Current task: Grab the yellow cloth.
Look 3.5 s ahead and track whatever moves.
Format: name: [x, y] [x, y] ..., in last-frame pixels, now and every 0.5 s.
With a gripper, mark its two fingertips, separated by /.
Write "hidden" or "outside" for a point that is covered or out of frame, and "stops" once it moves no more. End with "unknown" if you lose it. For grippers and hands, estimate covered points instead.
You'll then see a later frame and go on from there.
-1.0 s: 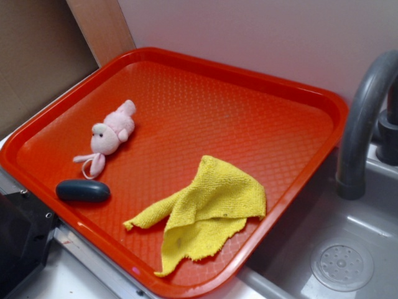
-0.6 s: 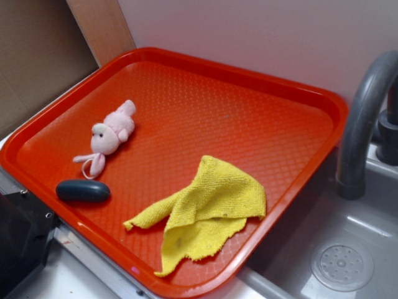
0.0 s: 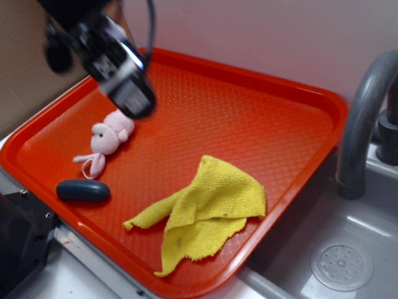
yellow cloth: [204, 211] [204, 211] [205, 211] [205, 212] [235, 199] [174, 161] [114, 122] [65, 91]
black robot gripper: [133, 64]/[88, 57] [157, 154]/[111, 151] [177, 163]/[146, 162] [196, 173]/[181, 173] [254, 169]/[245, 171] [184, 123]/[174, 125] [113, 78]/[102, 80] [57, 41]/[45, 44]

